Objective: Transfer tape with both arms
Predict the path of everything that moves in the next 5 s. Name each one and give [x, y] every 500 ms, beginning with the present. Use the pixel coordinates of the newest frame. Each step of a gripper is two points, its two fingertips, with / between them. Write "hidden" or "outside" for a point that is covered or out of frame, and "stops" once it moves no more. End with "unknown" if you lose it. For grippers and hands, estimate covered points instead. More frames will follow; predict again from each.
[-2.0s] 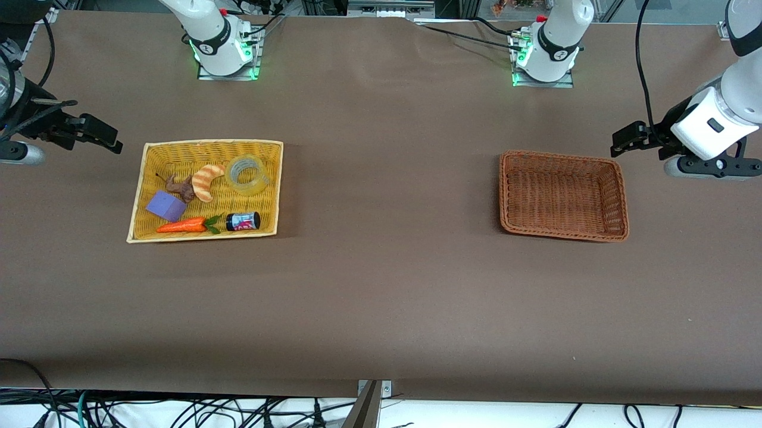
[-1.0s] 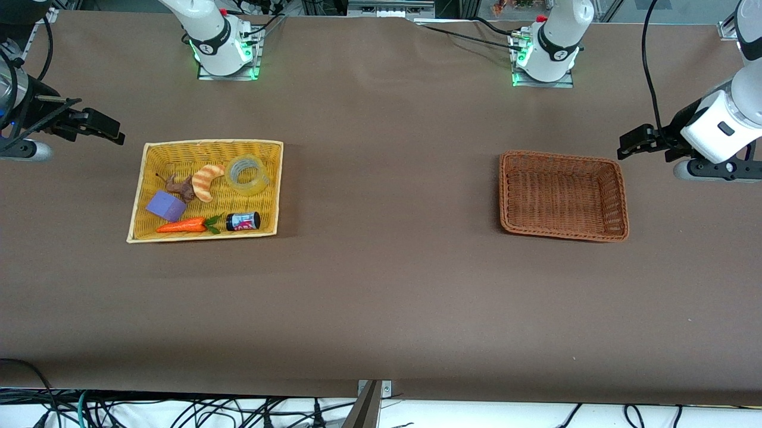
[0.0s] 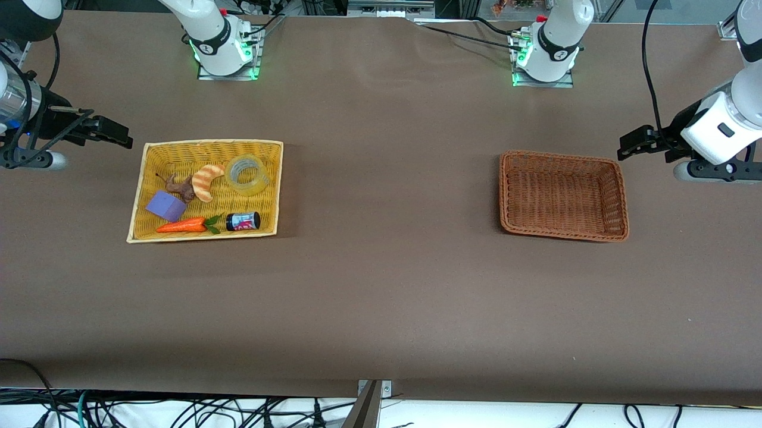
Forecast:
yellowish tape roll: [246, 175] [246, 175] [246, 175] [246, 175] [246, 176] [247, 178] [269, 178] [326, 177] [393, 186] [404, 179] [410, 176]
robot's left gripper: [620, 155]/[664, 158] [620, 156]/[664, 158] [620, 156]/[663, 158] [620, 156]/[663, 158] [621, 157]/[664, 159] [620, 156]/[664, 159] [615, 160]/[658, 162] [606, 169]/[648, 171] [586, 195]/[624, 197] [562, 208]/[598, 210] [477, 201]/[510, 199]
robot's right gripper: [87, 141]/[129, 144] [106, 145]/[148, 143] [131, 163]/[171, 153] [186, 185]/[217, 171] [213, 193]/[240, 179] [228, 193]/[235, 189] [225, 181]/[232, 177] [282, 173]/[290, 171] [378, 188]/[385, 188] [389, 188]/[409, 187] [311, 196]/[347, 193]

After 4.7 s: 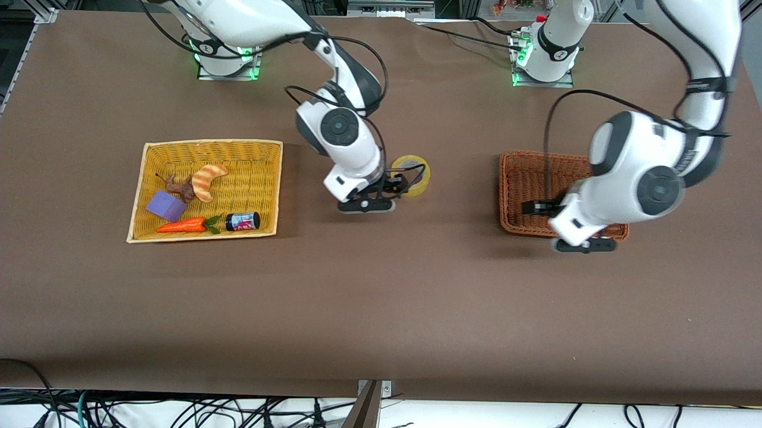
yellowish tape roll: [410, 176] [410, 176] [410, 176] [410, 176] [410, 176] [436, 180] [487, 188] [539, 197] [567, 199] [555, 199] [552, 199]
robot's left gripper: [527, 210]/[562, 210] [449, 188]/[481, 186] [421, 170]/[452, 167] [411, 170]/[440, 167] [408, 171]/[437, 169] [417, 174]/[427, 173] [435, 182]/[442, 182] [547, 202]/[556, 204] [588, 207]/[595, 211] [566, 205]/[572, 208] [561, 208]/[568, 211]
robot's right gripper: [367, 196]/[398, 194] [248, 198]/[287, 194] [135, 205]/[179, 199] [88, 153]/[133, 151] [79, 147]/[124, 145] stops

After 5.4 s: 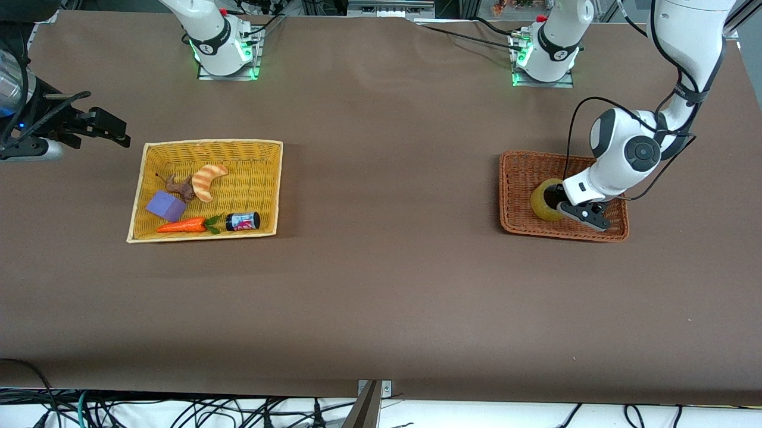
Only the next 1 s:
robot's left gripper: [561, 207]/[569, 211] [562, 198]/[590, 211] [595, 184]/[638, 190]

